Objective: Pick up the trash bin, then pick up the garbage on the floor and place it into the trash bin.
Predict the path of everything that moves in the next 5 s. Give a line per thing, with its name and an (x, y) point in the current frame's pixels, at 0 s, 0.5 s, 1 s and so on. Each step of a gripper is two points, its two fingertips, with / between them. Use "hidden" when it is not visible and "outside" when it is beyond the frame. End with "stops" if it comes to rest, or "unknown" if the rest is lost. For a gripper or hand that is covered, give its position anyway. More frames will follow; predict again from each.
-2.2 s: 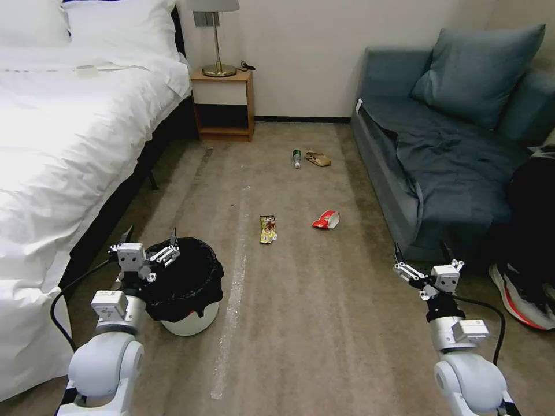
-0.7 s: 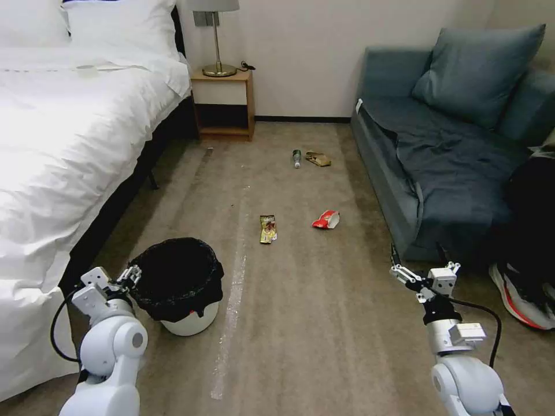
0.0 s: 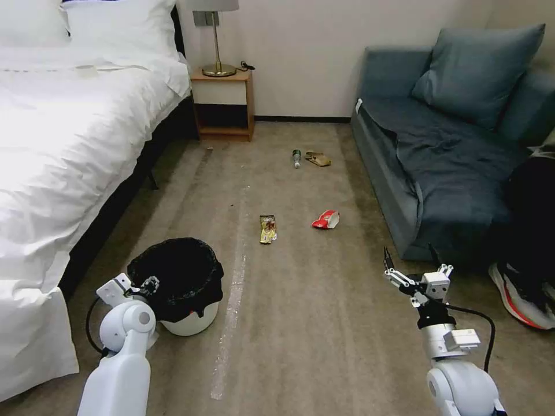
white trash bin with black liner: (178, 285) (179, 284) (169, 281) (160, 268) (161, 255) stops
red and white wrapper: (327, 220) (328, 220) (326, 220) (327, 220) (327, 220) (327, 222) (329, 229) (331, 236) (333, 244) (335, 254) (339, 265)
gold snack wrapper: (268, 229) (269, 229) (267, 229) (268, 229) (268, 229) (268, 231) (268, 238) (269, 246) (269, 254) (269, 265) (269, 278)
crumpled brown paper bag: (318, 159) (319, 159) (317, 159) (318, 159) (318, 159) (318, 160) (319, 164) (321, 168) (322, 172) (323, 177) (325, 183)
plastic bottle with green label: (297, 159) (297, 159) (296, 159) (297, 159) (297, 159) (297, 159) (297, 164) (298, 168) (299, 172) (300, 177) (301, 183)
robot's left gripper: (134, 296)/(153, 281) (141, 292)/(145, 289) (128, 283)/(130, 282) (113, 266)/(115, 265) (112, 253)/(114, 253) stops

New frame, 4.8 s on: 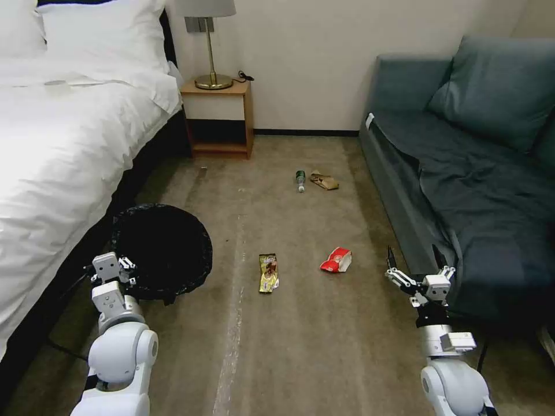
white trash bin with black liner: (162, 253) (164, 254) (165, 256) (165, 255) (168, 253) (185, 246) (196, 249) (191, 253) (189, 258) stops
red and white wrapper: (337, 261) (340, 272) (343, 284) (348, 300) (351, 313) (352, 314) (351, 314) (351, 314) (351, 314) (354, 314) (356, 314)
gold snack wrapper: (269, 273) (269, 285) (269, 298) (270, 315) (270, 330) stops
crumpled brown paper bag: (324, 181) (326, 187) (328, 192) (331, 200) (333, 206) stops
plastic bottle with green label: (301, 181) (302, 187) (303, 192) (305, 201) (306, 207) stops
robot's left gripper: (113, 251)/(115, 250) (116, 252)/(118, 252) (117, 253)/(119, 252) (116, 253)/(118, 253) (117, 253)/(119, 253) (144, 240)/(146, 240) (153, 243)/(155, 243) (145, 249)/(147, 249) (143, 254)/(145, 254) stops
robot's right gripper: (433, 247)/(390, 249) (433, 247)/(390, 249) (431, 249)/(388, 251) (430, 251)/(388, 253) (427, 253)/(385, 254) (415, 281)/(379, 281) (394, 296)/(364, 289) (380, 304)/(351, 297) (375, 317)/(347, 309) (374, 317)/(350, 310) (367, 312)/(360, 310)

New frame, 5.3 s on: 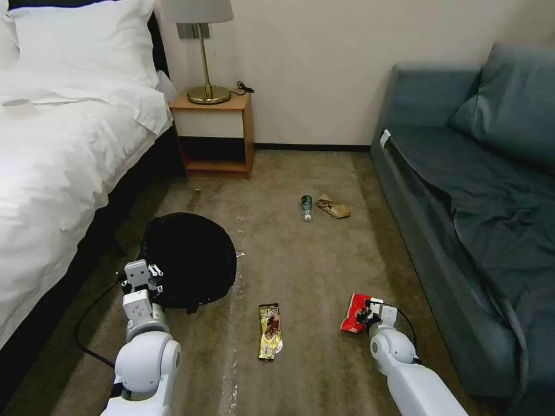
white trash bin with black liner: (187, 262) (192, 260) (194, 258) (198, 257) (203, 257) (200, 259) (196, 259) (198, 261) (201, 263) (198, 263) (196, 263)
red and white wrapper: (358, 314) (333, 255) (272, 233) (229, 229) (214, 253) (199, 275) (193, 280) (194, 282) (197, 284) (195, 284) (192, 284)
robot's left gripper: (143, 257)/(144, 256) (147, 256)/(149, 256) (147, 256)/(149, 256) (153, 253)/(155, 252) (160, 253)/(162, 253) (155, 255)/(157, 255) (153, 255)/(154, 254) (155, 260)/(157, 260) (158, 260)/(159, 259) (155, 259)/(157, 259) (152, 259)/(153, 259)
robot's right gripper: (363, 309)/(363, 309) (343, 257)/(342, 257) (260, 218)/(260, 218) (234, 221)/(233, 221) (231, 233)/(223, 236) (264, 216)/(237, 222) (300, 267)/(270, 269) (279, 288)/(250, 296) (284, 307)/(257, 315) (287, 313)/(261, 321) (285, 321)/(258, 330)

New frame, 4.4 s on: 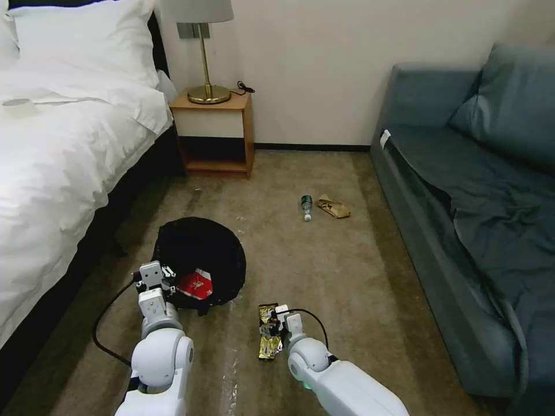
red and white wrapper: (195, 284) (193, 284) (190, 283) (188, 283) (188, 282) (192, 279) (201, 276) (207, 277) (209, 279) (204, 279) (199, 278)
gold snack wrapper: (270, 331) (270, 331) (270, 329) (273, 320) (282, 266) (256, 225) (222, 210) (211, 213) (210, 238) (214, 268) (211, 270)
robot's right gripper: (288, 312)/(261, 320) (285, 320)/(258, 328) (281, 324)/(262, 331) (274, 323)/(269, 324) (281, 302)/(281, 302) (241, 218)/(241, 218) (222, 221)/(222, 221) (204, 224)/(204, 224) (214, 223)/(196, 230) (251, 194)/(217, 201) (363, 218)/(329, 218)

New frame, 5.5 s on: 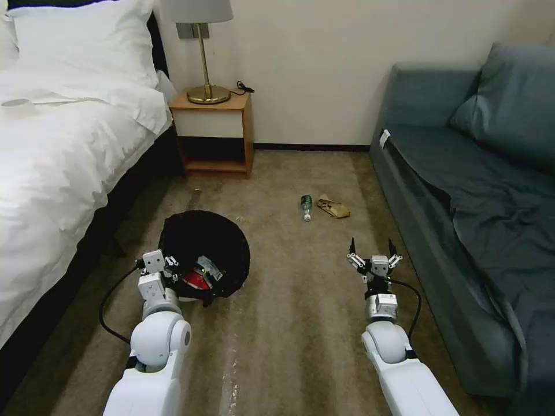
crumpled brown paper bag: (333, 207) (333, 207) (335, 214) (336, 222) (340, 231) (340, 241) (343, 251) (347, 262) (350, 271) (353, 281) (356, 290)
plastic bottle with green label: (306, 208) (306, 208) (307, 215) (309, 222) (311, 232) (310, 242) (312, 252) (314, 263) (317, 272) (319, 282) (320, 293)

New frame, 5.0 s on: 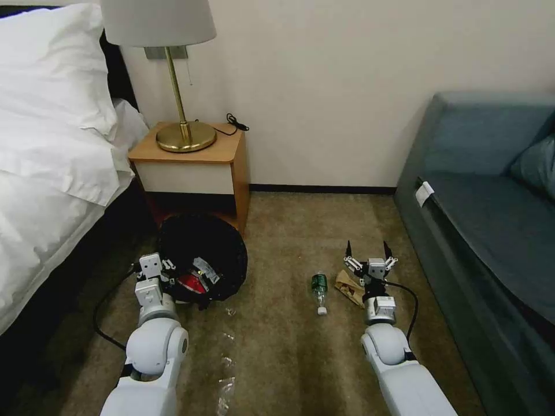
white trash bin with black liner: (202, 259) (201, 260) (202, 264) (201, 267) (199, 270) (197, 270) (196, 270) (195, 270) (195, 269) stops
red and white wrapper: (193, 280) (193, 281) (192, 285) (190, 289) (188, 291) (186, 292) (185, 292) (184, 292) (184, 291) stops
gold snack wrapper: (206, 272) (206, 273) (206, 276) (205, 280) (203, 282) (201, 283) (199, 282) (199, 283) (199, 282) stops
crumpled brown paper bag: (356, 290) (357, 296) (358, 298) (358, 298) (358, 298) (358, 298) (358, 298) (358, 300) (357, 297) (354, 290) (305, 224)
robot's left gripper: (158, 253)/(160, 253) (158, 253)/(159, 252) (158, 260)/(160, 259) (159, 261)/(160, 261) (156, 265)/(158, 264) (156, 263)/(158, 262) (152, 264)/(154, 263) (152, 263)/(153, 263) (152, 262)/(153, 262) (152, 260)/(154, 260) (155, 260)/(157, 260)
robot's right gripper: (384, 244)/(349, 244) (377, 241)/(343, 246) (362, 248)/(338, 266) (344, 267)/(327, 288) (328, 277)/(314, 299) (338, 282)/(324, 303) (350, 282)/(333, 298) (360, 291)/(344, 304) (353, 292)/(347, 296) (347, 289)/(347, 289) (302, 224)/(302, 224)

